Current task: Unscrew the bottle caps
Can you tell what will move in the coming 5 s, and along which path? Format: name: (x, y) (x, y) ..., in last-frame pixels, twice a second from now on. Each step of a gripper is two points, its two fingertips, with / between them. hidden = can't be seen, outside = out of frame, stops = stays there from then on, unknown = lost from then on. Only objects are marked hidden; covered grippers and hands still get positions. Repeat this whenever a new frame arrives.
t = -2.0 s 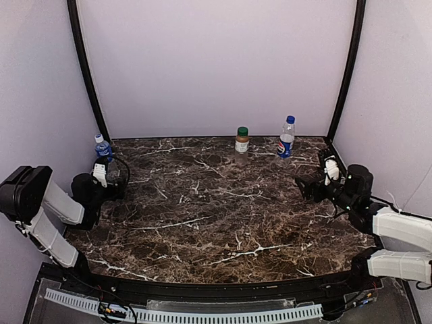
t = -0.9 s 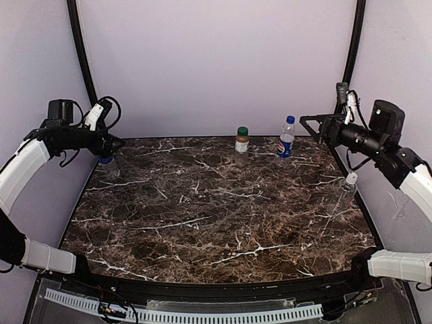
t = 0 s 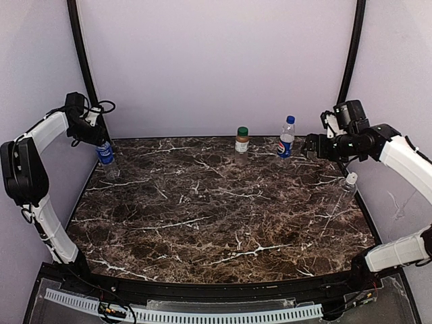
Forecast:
clear plastic bottle with blue label: (107, 157) (109, 159) (136, 181) (164, 205) (182, 220) (183, 220) (184, 220) (184, 220) (172, 171) (163, 161) (160, 157)
white and blue bottle cap: hidden hidden hidden hidden (176, 197) (177, 195) (177, 194) (177, 194) (196, 143) (192, 136) (192, 133)
robot's left gripper: (91, 137)/(105, 140) (102, 138)/(107, 139) (172, 173)/(173, 179) (187, 187)/(185, 200) (184, 173)/(179, 201) (135, 139)/(145, 162) (132, 147)/(144, 168) (134, 148)/(145, 169) (143, 150)/(148, 173) (156, 156)/(157, 187) (159, 159)/(162, 174)
robot's right gripper: (302, 150)/(326, 153) (304, 150)/(328, 153) (280, 151)/(303, 149) (256, 160)/(278, 151) (226, 174)/(244, 157) (173, 207)/(189, 180) (170, 204)/(181, 188) (174, 199)/(178, 193) (189, 141)/(195, 139) (184, 130)/(188, 131) (180, 130)/(189, 130)

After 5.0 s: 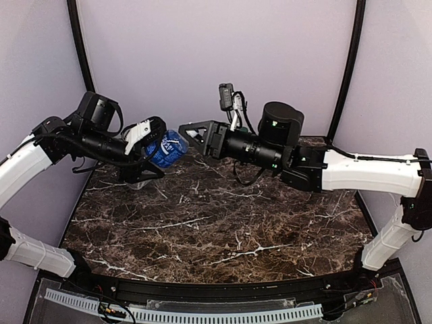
clear plastic bottle with blue label: (160, 157) (153, 147) (152, 143) (151, 142) (151, 142) (147, 149) (143, 176) (146, 193) (151, 173) (153, 146) (153, 146)
white and blue bottle cap: (192, 133) (189, 141) (187, 141) (187, 141) (187, 141) (181, 150) (175, 179) (175, 199) (182, 177) (187, 146) (187, 146)
robot's left gripper: (159, 159)/(162, 174) (148, 137)/(151, 156) (145, 128)/(148, 146) (145, 129)/(148, 146) (146, 130)/(148, 147) (143, 135)/(146, 152) (141, 172)/(139, 189) (142, 192)/(137, 208) (149, 155)/(150, 171) (145, 134)/(147, 148) (145, 134)/(148, 148)
robot's right gripper: (180, 130)/(189, 130) (193, 137)/(209, 139) (184, 146)/(191, 148) (186, 142)/(194, 145) (186, 143)/(191, 145) (182, 151)/(186, 150) (175, 188)/(177, 178) (176, 208)/(173, 199) (180, 201)/(190, 155) (182, 140)/(196, 142) (184, 145)/(194, 151)

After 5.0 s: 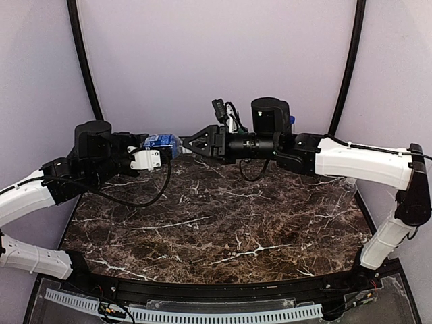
clear plastic bottle with blue label: (153, 146) (152, 146) (152, 146) (152, 148) (152, 150) (145, 156) (146, 179) (148, 184) (151, 170) (149, 153) (148, 144)
white and blue bottle cap: (187, 146) (187, 146) (186, 147) (187, 149) (187, 152) (181, 159) (178, 185) (178, 189) (182, 172) (183, 151) (184, 140)
robot's left gripper: (145, 134)/(148, 148) (145, 134)/(148, 148) (144, 136)/(147, 151) (146, 138)/(148, 153) (146, 139)/(148, 153) (145, 139)/(147, 154) (146, 172)/(144, 188) (146, 182)/(144, 196) (149, 159)/(150, 173) (144, 132)/(147, 145) (144, 132)/(147, 145)
robot's right gripper: (184, 144)/(194, 150) (186, 147)/(190, 149) (184, 147)/(189, 151) (184, 147)/(191, 152) (189, 150)/(191, 152) (183, 152)/(186, 151) (178, 195)/(178, 184) (181, 200)/(172, 188) (179, 187)/(189, 139) (188, 131)/(204, 131) (185, 138)/(194, 140)

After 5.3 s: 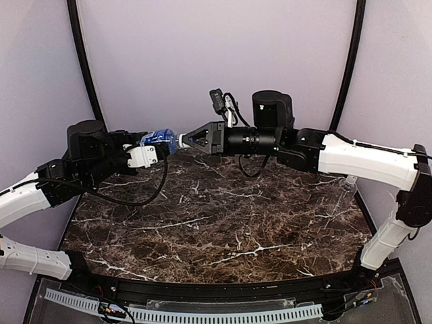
clear plastic bottle with blue label: (149, 144) (149, 166) (149, 189) (148, 200) (150, 189) (152, 168) (151, 159) (151, 159) (150, 181) (149, 204) (152, 191)
white and blue bottle cap: (184, 140) (183, 167) (183, 195) (180, 208) (183, 194) (187, 168) (186, 156) (186, 155) (183, 186) (180, 218) (228, 128)
robot's left gripper: (144, 132)/(147, 145) (147, 147)/(149, 161) (152, 187)/(150, 201) (150, 194)/(147, 207) (148, 189)/(145, 202) (149, 156)/(151, 168) (148, 149)/(150, 161) (148, 149)/(150, 161) (148, 152)/(150, 165) (147, 197)/(145, 208) (147, 185)/(147, 197)
robot's right gripper: (185, 139)/(189, 140) (184, 159)/(187, 154) (186, 207)/(183, 198) (185, 211)/(179, 207) (200, 218)/(177, 194) (199, 132)/(222, 115) (183, 154)/(199, 156) (182, 154)/(191, 156) (183, 158)/(188, 157) (182, 223)/(178, 213) (223, 126)/(229, 118)

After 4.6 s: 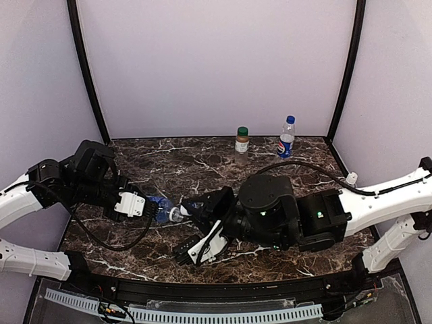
clear plastic bottle with blue label: (149, 205) (152, 187) (152, 174) (149, 166) (148, 160) (149, 159) (147, 160) (147, 162) (178, 153) (192, 167) (198, 170)
white and blue bottle cap: (187, 209) (237, 136) (254, 212) (252, 218) (250, 222) stops
robot's left gripper: (147, 198)/(144, 209) (148, 178)/(148, 190) (147, 171)/(149, 184) (147, 168)/(149, 181) (151, 160)/(152, 173) (156, 165)/(155, 179) (155, 166)/(154, 179) (154, 168)/(153, 182) (139, 167)/(148, 200) (119, 193)/(137, 210) (110, 187)/(130, 197)
robot's right gripper: (188, 213)/(184, 204) (243, 138)/(249, 134) (251, 216)/(257, 213) (239, 226)/(261, 214) (206, 171)/(222, 148) (160, 165)/(166, 126) (152, 140)/(158, 115) (152, 139)/(153, 130) (174, 127)/(180, 121) (189, 152)/(194, 147) (190, 149)/(195, 146)

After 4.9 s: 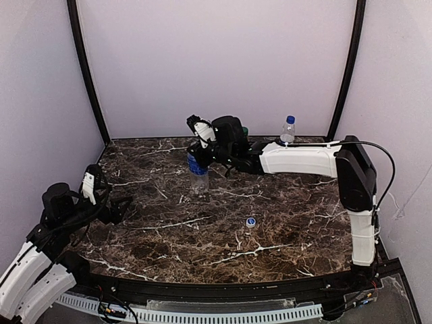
coffee bottle with green cap: (242, 145) (242, 145) (242, 145) (242, 145) (242, 145) (242, 145) (239, 138) (186, 90) (144, 145) (122, 179) (117, 177)
robot's left gripper: (111, 188)/(131, 198) (110, 185)/(129, 195) (111, 185)/(130, 195) (112, 185)/(131, 195) (112, 185)/(131, 196) (113, 185)/(131, 196) (113, 185)/(131, 196) (117, 185)/(132, 199) (116, 174)/(126, 204) (123, 183)/(129, 206) (119, 181)/(126, 197)
robot's right gripper: (190, 149)/(195, 146) (188, 153)/(197, 147) (183, 159)/(203, 145) (192, 122)/(213, 112) (232, 118)/(255, 114) (234, 136)/(249, 132) (239, 134)/(246, 132) (193, 73)/(203, 69) (140, 151)/(146, 143) (121, 166)/(127, 158) (122, 166)/(139, 152)

